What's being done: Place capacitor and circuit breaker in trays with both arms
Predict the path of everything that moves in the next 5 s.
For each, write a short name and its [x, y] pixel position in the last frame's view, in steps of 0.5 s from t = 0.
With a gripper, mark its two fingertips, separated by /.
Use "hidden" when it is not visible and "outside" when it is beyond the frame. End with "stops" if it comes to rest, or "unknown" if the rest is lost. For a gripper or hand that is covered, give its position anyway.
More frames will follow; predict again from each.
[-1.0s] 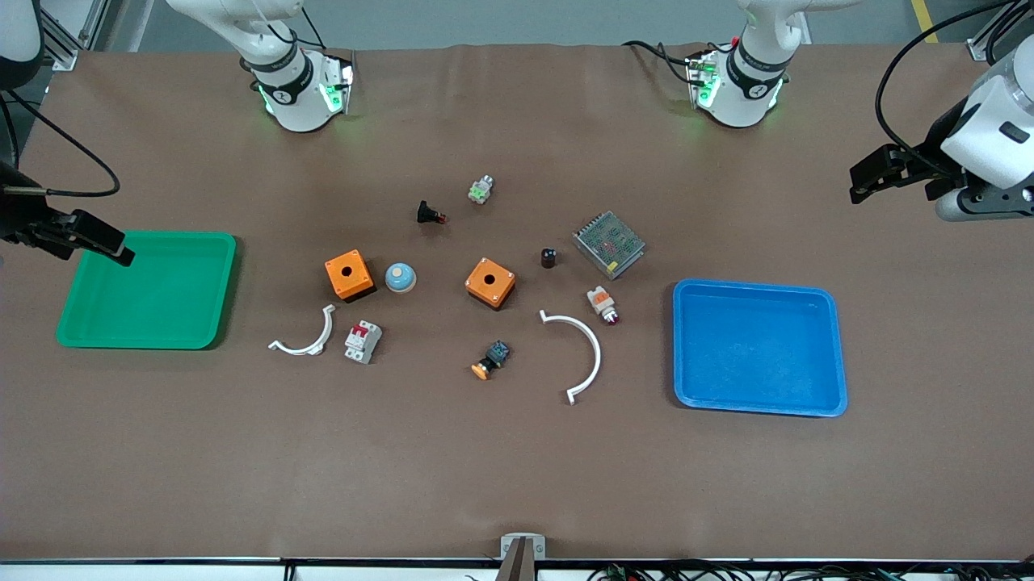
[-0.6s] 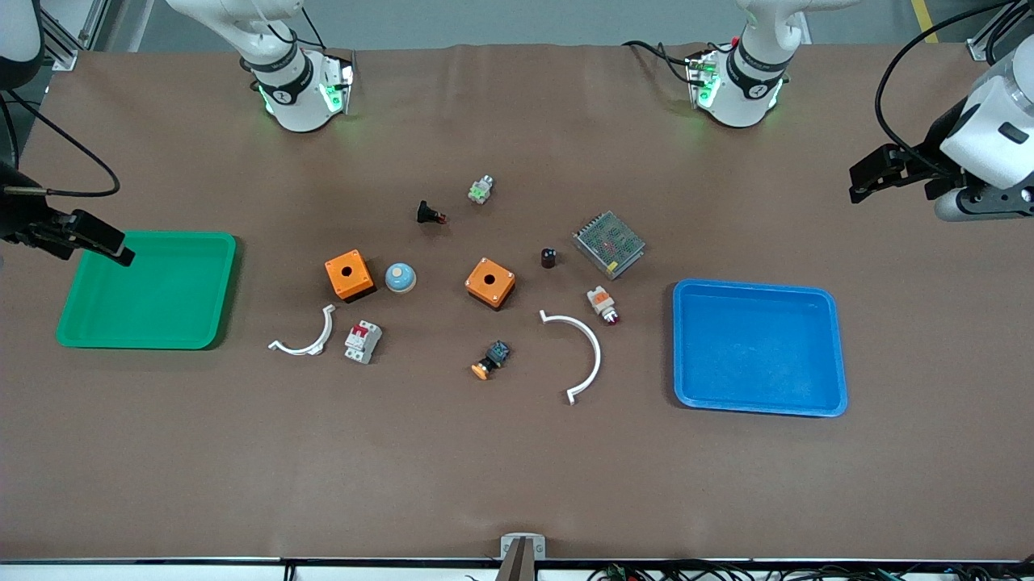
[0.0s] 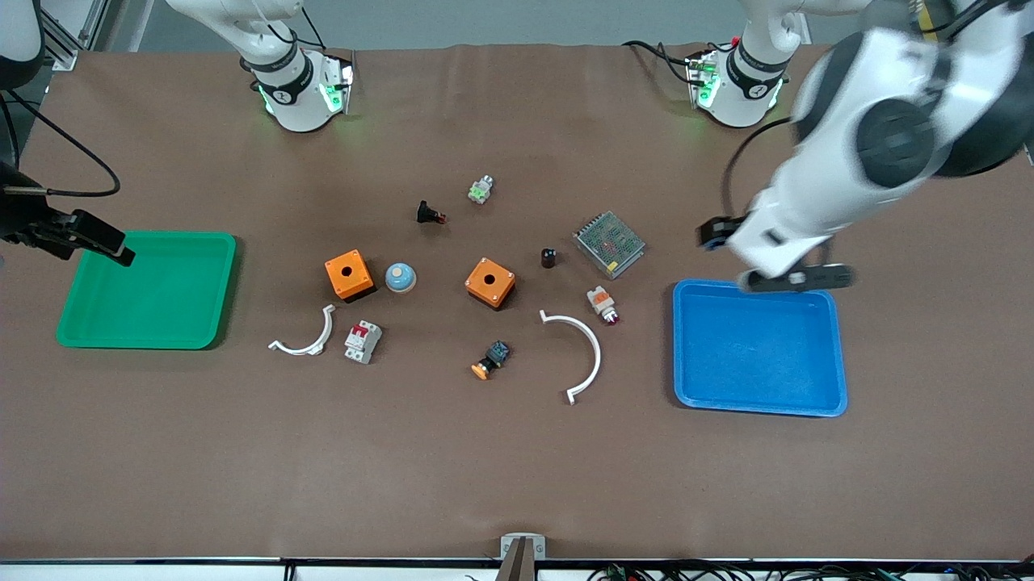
small black cylindrical capacitor: [549, 257] [549, 257] hidden hidden hidden [640, 284] [732, 310] [772, 330] [771, 339] stops
white and red circuit breaker: [362, 341] [362, 341] [362, 341] [362, 341] [362, 341] [363, 342] [345, 350] [261, 345] [176, 333] [172, 322] [167, 312]
robot's left gripper: [712, 245]/[771, 241] [580, 264]/[625, 252] [533, 266]/[566, 252] [532, 264]/[556, 254] [536, 264]/[549, 258] [619, 281]/[634, 273] [750, 316]/[765, 309] [773, 335]/[787, 329] [764, 340]/[779, 336] [766, 351]/[799, 343] [812, 339]/[866, 328]
robot's right gripper: [73, 255]/[129, 260] [97, 288]/[151, 292] [167, 330]/[213, 336] [288, 347]/[325, 367] [335, 344]/[372, 362] [348, 337]/[376, 349] [346, 348]/[362, 354] [249, 349]/[268, 351] [148, 334]/[167, 331] [144, 322]/[161, 316] [151, 314]/[170, 307]

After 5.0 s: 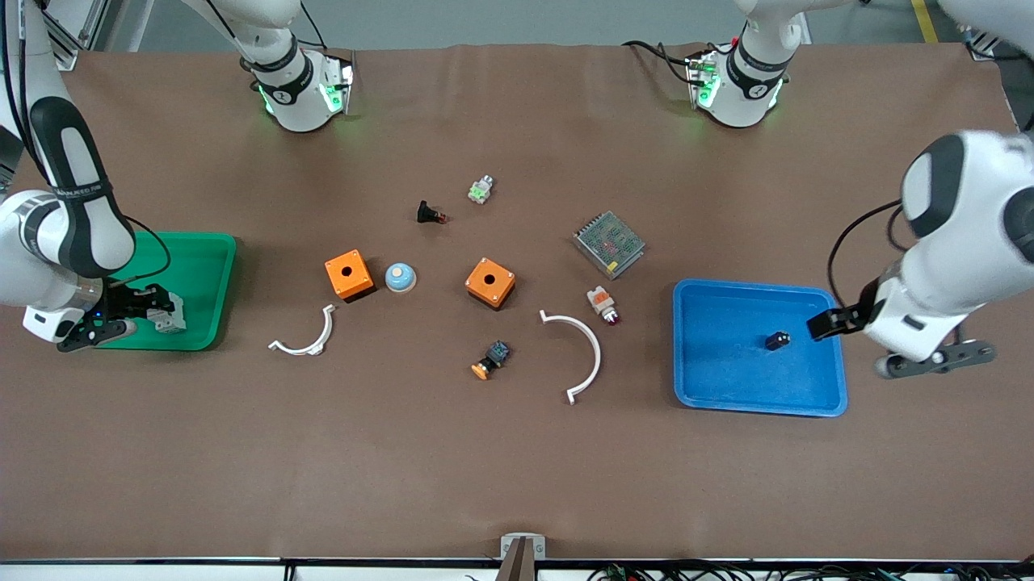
robot's left gripper: [817, 336]/[873, 325] [875, 258]/[947, 247] [903, 197]/[976, 190] [882, 184]/[955, 180] [879, 182]/[952, 178] [883, 188]/[956, 183] [883, 187]/[956, 183] [877, 185]/[949, 182] [872, 190]/[944, 187] stops
robot's right gripper: [150, 314]/[170, 307] [87, 315]/[132, 293] [91, 286]/[139, 276] [92, 285]/[145, 280] [92, 272]/[150, 276] [86, 273]/[146, 274] [80, 277]/[142, 274] [67, 275]/[128, 272] [66, 275]/[127, 272] [63, 274]/[124, 272] [56, 274]/[117, 271]

